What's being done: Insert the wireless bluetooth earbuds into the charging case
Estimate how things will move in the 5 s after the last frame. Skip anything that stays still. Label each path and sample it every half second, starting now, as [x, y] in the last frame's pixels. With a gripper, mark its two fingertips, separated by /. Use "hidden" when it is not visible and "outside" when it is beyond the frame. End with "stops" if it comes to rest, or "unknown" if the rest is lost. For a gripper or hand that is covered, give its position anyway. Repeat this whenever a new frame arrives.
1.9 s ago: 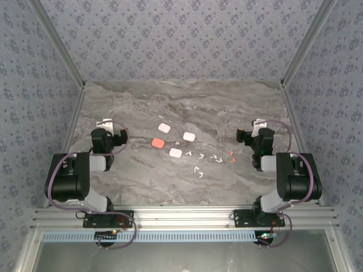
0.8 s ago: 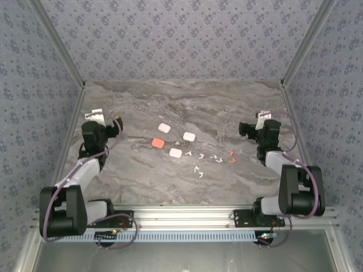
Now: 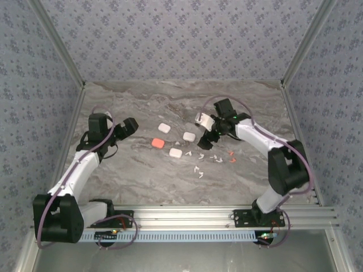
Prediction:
white charging case: [189, 137] [189, 137] [189, 136] [190, 135] [192, 127] [193, 125] stops
robot's left gripper: [120, 132]/[135, 123] [122, 133]/[136, 124] [122, 133]/[136, 124] [126, 134]/[139, 125] [162, 126]/[170, 122] [183, 126]/[188, 124] [187, 127]/[191, 125] [189, 126]/[191, 125] [186, 122]/[187, 122] [192, 125]/[193, 128] [193, 125]/[194, 127]
robot's right gripper: [199, 143]/[206, 126] [191, 144]/[196, 128] [191, 142]/[194, 131] [192, 141]/[194, 134] [194, 129]/[197, 122] [193, 130]/[196, 122] [191, 130]/[194, 122] [191, 131]/[194, 122] [200, 129]/[213, 113] [201, 124]/[214, 112] [197, 126]/[210, 114]

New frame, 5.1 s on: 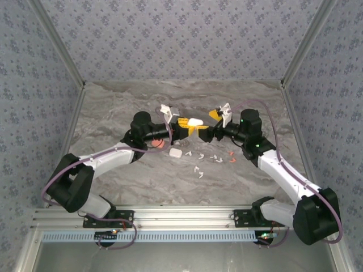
white charging case: [195, 124] [195, 123] [195, 122] [192, 123] [185, 122] [181, 121] [180, 122] [180, 124] [181, 125] [182, 127] [184, 129]
robot's left gripper: [193, 124]/[194, 127] [193, 124]/[194, 127] [192, 123]/[193, 125] [194, 126]/[195, 128] [184, 128]/[186, 131] [177, 122]/[179, 125] [178, 125]/[179, 128] [177, 126]/[179, 128] [177, 126]/[178, 129] [177, 127]/[178, 129] [181, 131]/[183, 134]
robot's right gripper: [197, 127]/[209, 114] [198, 126]/[210, 115] [199, 122]/[210, 111] [200, 118]/[212, 107] [215, 125]/[228, 122] [223, 153]/[231, 156] [219, 157]/[225, 160] [219, 158]/[224, 161] [220, 159]/[224, 161] [220, 157]/[224, 158] [219, 138]/[223, 136]

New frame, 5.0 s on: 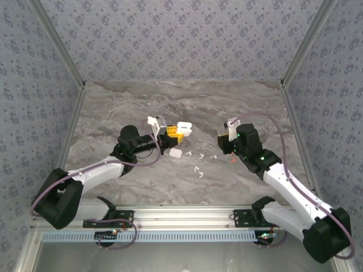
white charging case: [184, 129] [189, 129] [192, 130] [192, 130] [191, 130] [188, 127] [186, 125] [185, 126] stops
white earbud: hidden [200, 121] [198, 124] [196, 128] [194, 130] [191, 128] [189, 127] [188, 128] stops
robot's left gripper: [182, 131]/[183, 134] [189, 131]/[190, 134] [189, 132]/[190, 134] [189, 132]/[190, 134] [190, 133]/[191, 136] [190, 132]/[191, 135] [183, 127]/[185, 130] [182, 128]/[183, 131] stops
robot's right gripper: [219, 137]/[223, 136] [204, 122]/[207, 118] [198, 127]/[201, 123] [197, 128]/[200, 124] [196, 132]/[199, 127] [196, 131]/[202, 120] [220, 131]/[229, 130] [216, 156]/[225, 157] [212, 155]/[220, 155] [211, 154]/[220, 155] [209, 155]/[217, 154]

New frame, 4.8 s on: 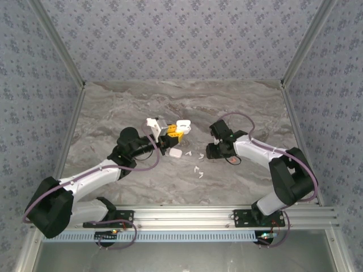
white charging case: [183, 127] [183, 128] [183, 128] [183, 128] [183, 128] [183, 128] [183, 128] [183, 128] [183, 130] [185, 135] [191, 141]
white earbud: [187, 129] [186, 129] [186, 130] [186, 130] [186, 130] [186, 130] [186, 130] [186, 130] [186, 132] [188, 137] [193, 143]
robot's left gripper: [181, 129]/[182, 132] [181, 130]/[182, 133] [180, 130]/[182, 133] [180, 130]/[182, 133] [180, 131]/[182, 133] [180, 131]/[182, 133] [180, 131]/[182, 133] [180, 131]/[182, 133] [180, 131]/[182, 134] [182, 137]/[183, 140] [188, 143]/[189, 146]
robot's right gripper: [210, 154]/[219, 153] [210, 157]/[218, 155] [213, 160]/[219, 159] [214, 160]/[219, 158] [213, 156]/[217, 155] [210, 150]/[215, 149] [211, 152]/[217, 151] [211, 153]/[216, 152] [213, 151]/[216, 151] [214, 150]/[216, 149] [211, 148]/[213, 147]

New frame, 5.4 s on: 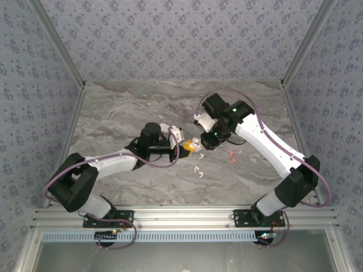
white charging case: [196, 144] [196, 144] [196, 144] [196, 144] [196, 143] [199, 139] [199, 135] [199, 132] stops
white earbud: [198, 147] [198, 147] hidden hidden hidden [202, 141] [202, 137] [202, 133] stops
white earbud: [201, 143] [197, 143] [193, 143] hidden hidden [196, 139] [196, 135] [196, 132] stops
robot's left gripper: [193, 146]/[194, 149] [194, 146]/[195, 149] [194, 146]/[195, 149] [194, 146]/[195, 149] [195, 144]/[196, 147] [197, 141]/[198, 144] [198, 137]/[198, 140] [197, 133]/[198, 136] stops
robot's right gripper: [206, 146]/[208, 145] [202, 146]/[204, 144] [200, 147]/[202, 145] [197, 148]/[200, 146] [196, 142]/[204, 137] [206, 132]/[214, 129] [207, 135]/[219, 131] [207, 126]/[222, 124] [203, 133]/[218, 132] stops

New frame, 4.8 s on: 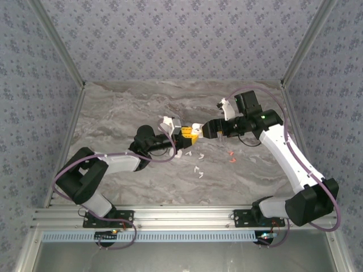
white charging case: [197, 131] [197, 131] [197, 131] [197, 131] [197, 130] [197, 127] [196, 123] [194, 117] [192, 111] [192, 118] [192, 121]
robot's left gripper: [196, 133]/[197, 135] [196, 133]/[197, 136] [196, 133]/[197, 136] [196, 133]/[197, 136] [196, 133]/[197, 135] [197, 129]/[198, 132] [197, 129]/[198, 132] [198, 130]/[199, 132] [191, 114]/[192, 115] [191, 119]/[193, 119] [185, 123]/[193, 121]
robot's right gripper: [203, 133]/[218, 131] [202, 133]/[217, 131] [199, 132]/[214, 130] [198, 130]/[213, 129] [197, 127]/[212, 126] [201, 127]/[212, 126] [194, 127]/[203, 124] [196, 129]/[205, 124] [224, 120]/[244, 119] [233, 126]/[253, 128] [236, 128]/[256, 131]

